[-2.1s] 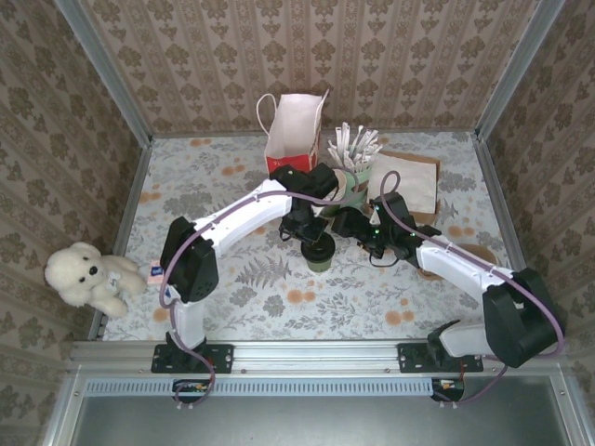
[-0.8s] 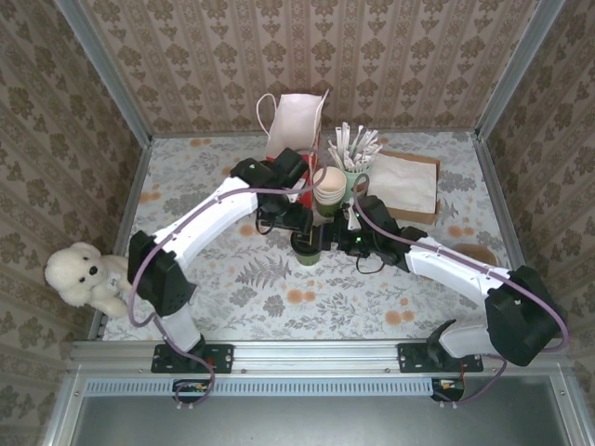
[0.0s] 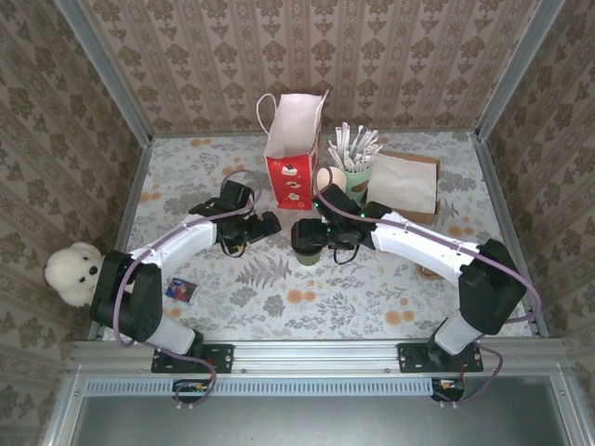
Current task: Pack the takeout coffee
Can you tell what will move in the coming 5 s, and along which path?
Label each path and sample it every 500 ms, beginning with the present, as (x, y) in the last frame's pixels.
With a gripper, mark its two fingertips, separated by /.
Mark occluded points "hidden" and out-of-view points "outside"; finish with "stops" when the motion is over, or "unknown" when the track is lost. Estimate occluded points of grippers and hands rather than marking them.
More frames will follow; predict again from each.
green coffee cup with black lid: (307, 245) (308, 245) (309, 245) (316, 247) (349, 250) (399, 230) (384, 204) (387, 190) stops
white napkins on brown paper: (403, 186) (403, 186) (403, 186) (403, 186) (403, 186) (403, 186) (406, 177) (415, 169) stops
robot's left gripper: (246, 243)/(274, 230) (251, 245)/(278, 232) (256, 250)/(283, 238) (261, 252)/(289, 241) (258, 244)/(286, 233) (260, 230)/(286, 220) (253, 219)/(280, 208) (241, 218)/(268, 206) (234, 220)/(262, 207) (230, 215)/(257, 202) (227, 180)/(253, 168)
robot's right gripper: (298, 239)/(330, 241) (294, 241)/(326, 243) (297, 240)/(326, 243) (298, 241)/(325, 242) (341, 246)/(366, 250) (390, 220)/(415, 230) (377, 194)/(400, 205) (378, 179)/(402, 190) (378, 177)/(403, 189) (377, 175)/(405, 187) (383, 167)/(413, 180)

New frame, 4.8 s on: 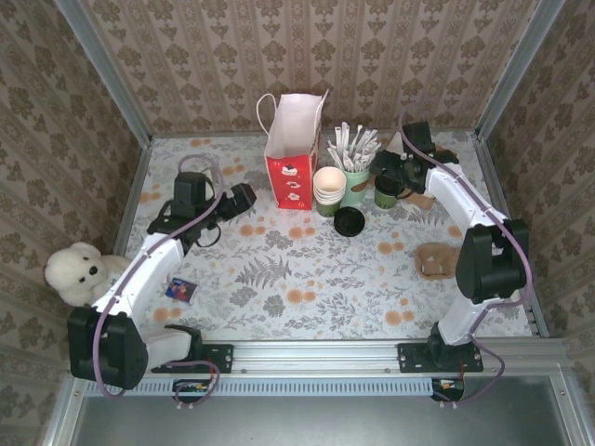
red and white paper bag: (294, 153) (294, 153) (294, 153) (284, 166) (271, 181) (262, 191) (259, 194) (256, 196) (255, 196) (257, 193) (259, 201)
brown cardboard cup carrier: (456, 262) (456, 262) (456, 262) (456, 262) (456, 262) (451, 262) (439, 262) (427, 261) (420, 261) stops
robot's left gripper: (226, 208)/(251, 194) (246, 162)/(270, 149) (263, 160)/(286, 152) (265, 159)/(275, 157) (235, 167)/(241, 167) (226, 191)/(232, 191) (225, 200)/(232, 201) (210, 191)/(231, 191) (207, 188)/(230, 188) (224, 178)/(231, 178) (231, 186)/(231, 186)
robot's right gripper: (378, 169)/(408, 181) (395, 170)/(427, 183) (406, 208)/(440, 220) (407, 211)/(441, 223) (404, 218)/(438, 230) (416, 229)/(448, 244) (411, 247)/(441, 263) (365, 248)/(393, 262) (396, 243)/(428, 253) (403, 254)/(428, 258) (406, 268)/(429, 273)

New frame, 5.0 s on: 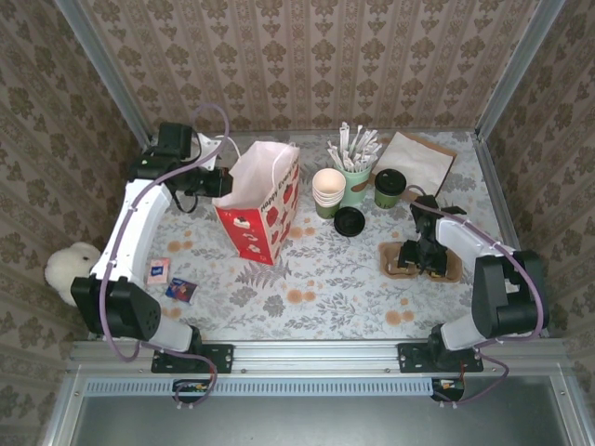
red and white paper bag: (259, 201) (274, 225) (299, 238) (305, 226) stops
brown cardboard cup carrier: (420, 261) (418, 260) (410, 257) (403, 256) (402, 256) (401, 256) (399, 253) (403, 245) (400, 209) (367, 170) (338, 172)
robot's left gripper: (231, 185)/(231, 185) (247, 207)/(247, 207) (273, 213)/(274, 213) (278, 198)/(283, 205) (255, 181)/(273, 200) (241, 172)/(263, 187) (239, 171)/(263, 185) (239, 168)/(262, 181) (246, 164)/(268, 177) (268, 158)/(282, 169) (280, 163)/(283, 166)
robot's right gripper: (406, 268)/(430, 273) (405, 264)/(426, 269) (395, 263)/(415, 266) (388, 251)/(412, 256) (389, 253)/(410, 258) (390, 256)/(409, 260) (389, 254)/(406, 257) (396, 247)/(408, 249) (398, 213)/(410, 216) (364, 155)/(374, 158) (314, 167)/(322, 170)

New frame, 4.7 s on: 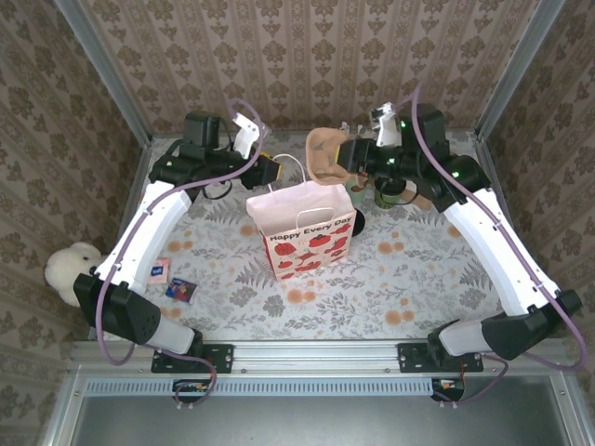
red and white paper bag: (303, 228) (303, 226) (302, 225) (308, 229) (312, 232) (316, 229) (319, 224) (318, 228) (316, 235) stops
brown cardboard cup carrier: (348, 159) (332, 180) (316, 201) (320, 215) (320, 220) (318, 223) (318, 228) (317, 238) (316, 241) (316, 245) hidden
black plastic lid: (349, 221) (349, 221) (349, 221) hidden hidden hidden (363, 219) stops
robot's left gripper: (275, 162)/(282, 168) (282, 164)/(282, 164) (280, 160)/(280, 160) (288, 166)/(288, 166) (296, 175)/(297, 175) (289, 165)/(289, 164) (298, 155)/(298, 155) (298, 160)/(298, 160) (298, 164)/(299, 164) (284, 162)/(293, 161) (290, 203)/(297, 238)
robot's right gripper: (336, 155)/(345, 158) (307, 175)/(316, 179) (305, 199)/(315, 202) (315, 221)/(327, 223) (313, 219)/(327, 221) (317, 225)/(332, 224) (312, 232)/(328, 229) (311, 244)/(326, 242) (311, 245)/(326, 242) (310, 250)/(325, 247) (309, 253)/(324, 250)

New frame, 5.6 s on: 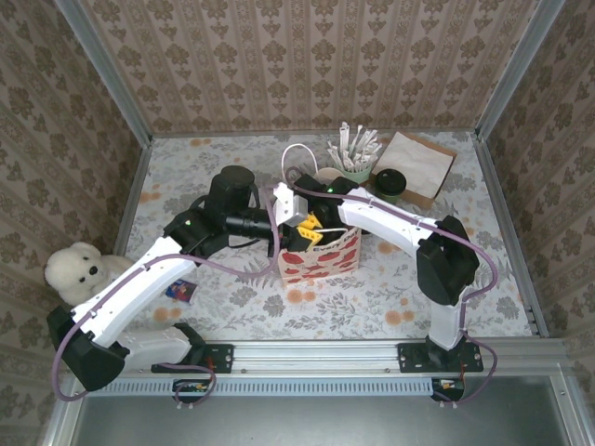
robot's left gripper: (321, 230)/(321, 237) (319, 231)/(319, 231) (318, 227)/(318, 232) (247, 181)/(270, 192) (247, 214)/(270, 211) (262, 221)/(275, 219) (270, 220)/(271, 219) stops
robot's right gripper: (307, 253)/(322, 250) (306, 252)/(321, 249) (311, 258)/(325, 255) (307, 258)/(321, 254) (308, 257)/(323, 254) (306, 255)/(321, 252) (306, 257)/(324, 254) (294, 255)/(324, 246) (285, 251)/(306, 236) (301, 253)/(303, 249) (309, 260)/(310, 259)

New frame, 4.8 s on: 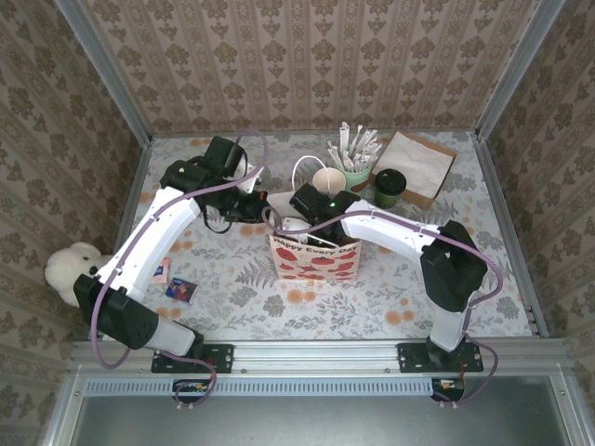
red and white paper bag: (315, 236) (315, 233) (315, 233) (315, 236) (314, 239) (311, 240) (309, 244) (308, 247) stops
robot's right gripper: (306, 256)/(306, 255) (312, 264)/(312, 263) (311, 263)/(311, 261) (307, 270)/(307, 267) (305, 265)/(305, 262) (306, 261)/(307, 258) (298, 271)/(299, 261) (302, 283)/(304, 266) (305, 273)/(307, 255) (298, 269)/(300, 248) (297, 281)/(299, 261)

